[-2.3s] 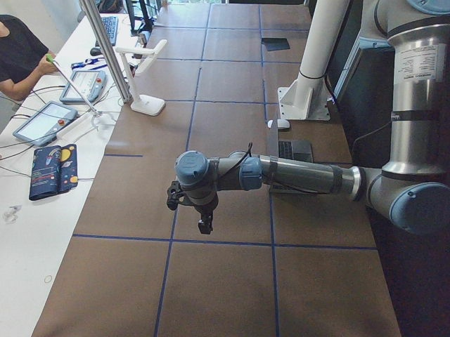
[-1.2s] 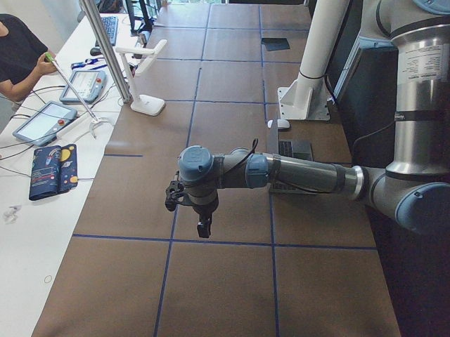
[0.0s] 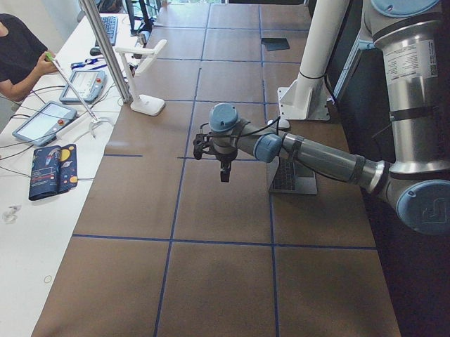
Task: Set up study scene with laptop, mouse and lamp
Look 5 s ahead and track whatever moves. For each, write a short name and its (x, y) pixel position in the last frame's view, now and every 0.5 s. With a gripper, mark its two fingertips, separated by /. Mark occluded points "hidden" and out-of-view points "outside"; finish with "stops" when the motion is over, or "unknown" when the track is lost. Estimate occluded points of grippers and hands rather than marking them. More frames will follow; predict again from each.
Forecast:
grey laptop: (290, 164) (290, 164) (290, 164) (290, 164) (290, 164) (290, 165) (285, 168) (269, 165) (252, 162) (237, 153) (224, 132)
robot's left gripper: (225, 181)/(228, 160) (256, 149)/(248, 131) (273, 136)/(258, 122) (283, 134)/(264, 126) (287, 137)/(268, 131) (281, 140)/(270, 137) (272, 137)/(271, 137) (260, 135)/(259, 134) (246, 131)/(245, 130) (218, 119)/(217, 118) (196, 100)/(195, 99)

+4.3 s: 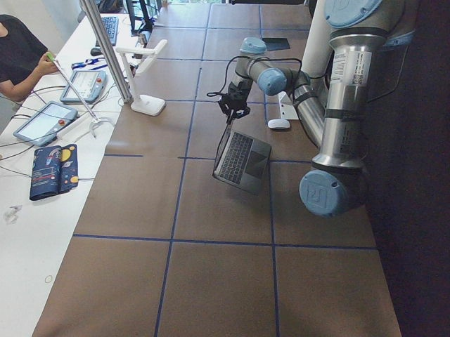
grey laptop: (241, 160) (228, 138) (216, 117) (211, 106) (212, 105) stops
robot's left gripper: (228, 123)/(227, 123) (201, 107)/(200, 106) (193, 85)/(192, 85) (199, 76)/(198, 75) (201, 77)/(200, 77) (200, 75)/(199, 75) (200, 75)/(197, 74) (210, 73)/(194, 67) (220, 76)/(205, 66) (234, 83)/(221, 72) (237, 91)/(225, 79)
robot's right gripper: (234, 5)/(232, 0) (234, 5)/(233, 1) (234, 5)/(233, 1) (234, 5)/(233, 1) (234, 5)/(233, 1) (234, 5)/(233, 1) (234, 5)/(233, 1) (234, 5)/(232, 1) (236, 10)/(234, 5) (242, 21)/(242, 17) (251, 33)/(253, 29)

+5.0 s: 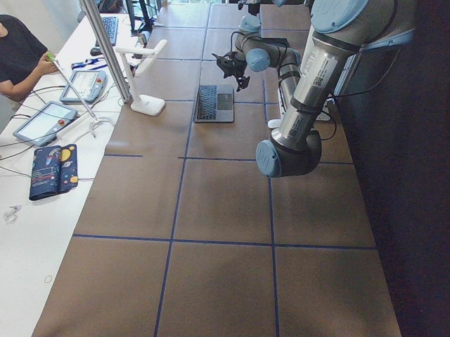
black mouse pad: (276, 44) (276, 44) (276, 44) (276, 44) (273, 44) (270, 44) (267, 44) (251, 53) (230, 64) (216, 72) (214, 74)
robot's left gripper: (237, 91)/(226, 79) (240, 92)/(228, 80) (242, 92)/(230, 80) (242, 92)/(230, 80) (242, 92)/(230, 80) (242, 89)/(231, 76) (245, 89)/(233, 76) (247, 96)/(235, 83) (261, 109)/(252, 97) (274, 117)/(268, 105) (277, 119)/(273, 107)
robot's right gripper: (252, 34)/(253, 29) (257, 38)/(259, 33) (261, 38)/(263, 34) (265, 40)/(266, 36) (267, 41)/(267, 38) (267, 41)/(267, 41) (260, 46)/(260, 46) (240, 54)/(240, 54) (219, 60)/(219, 60) (208, 64)/(208, 64) (206, 66)/(206, 66)

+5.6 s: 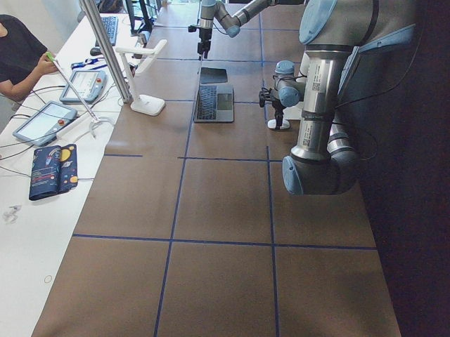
white computer mouse: (278, 124) (278, 124) (278, 124) (278, 124) (278, 124) (277, 122) (265, 109) (251, 93) (240, 82) (230, 76) (220, 70)
robot's left gripper: (277, 129)/(277, 117) (276, 129)/(276, 117) (276, 127)/(275, 115) (276, 129)/(275, 118) (275, 130)/(274, 121) (274, 127)/(273, 120) (263, 116)/(263, 108) (248, 98)/(249, 90) (236, 84)/(237, 77) (226, 74)/(227, 68) (217, 71)/(218, 65)
robot's right gripper: (202, 62)/(206, 60) (200, 53)/(206, 52) (200, 52)/(206, 51) (200, 53)/(206, 51) (200, 53)/(206, 51) (200, 52)/(206, 51) (199, 48)/(205, 47) (200, 38)/(206, 37) (202, 28)/(208, 27) (205, 22)/(210, 21) (206, 22)/(211, 21)

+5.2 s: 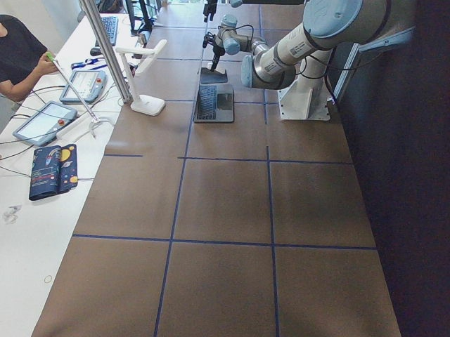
robot's left gripper: (212, 71)/(214, 65) (205, 75)/(206, 69) (206, 73)/(207, 67) (212, 72)/(213, 66) (210, 71)/(211, 65) (209, 73)/(210, 66) (209, 71)/(210, 61) (212, 61)/(214, 50) (216, 60)/(218, 47) (215, 70)/(218, 56) (210, 94)/(214, 80)
robot's right gripper: (206, 23)/(211, 21) (207, 23)/(212, 22) (207, 24)/(212, 22) (207, 24)/(212, 22) (207, 24)/(212, 23) (207, 24)/(212, 23) (207, 24)/(212, 23) (207, 24)/(213, 23) (208, 22)/(213, 21) (209, 19)/(214, 18) (216, 15)/(218, 12)

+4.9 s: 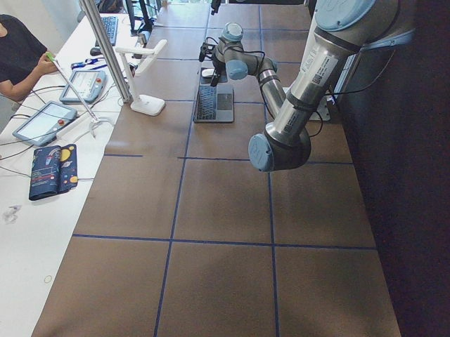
robot's left gripper: (212, 87)/(216, 72) (201, 119)/(207, 106) (183, 152)/(194, 140) (175, 195)/(188, 176) (195, 224)/(203, 200) (204, 233)/(208, 207) (206, 231)/(210, 206) (214, 230)/(218, 204) (214, 229)/(218, 204) (217, 236)/(222, 211) (219, 236)/(221, 211)
robot's right gripper: (213, 15)/(217, 13) (219, 11)/(219, 7) (218, 3)/outside (217, 4)/outside (218, 5)/outside (219, 5)/(218, 1) (222, 5)/(220, 1) (228, 4)/outside outside stops

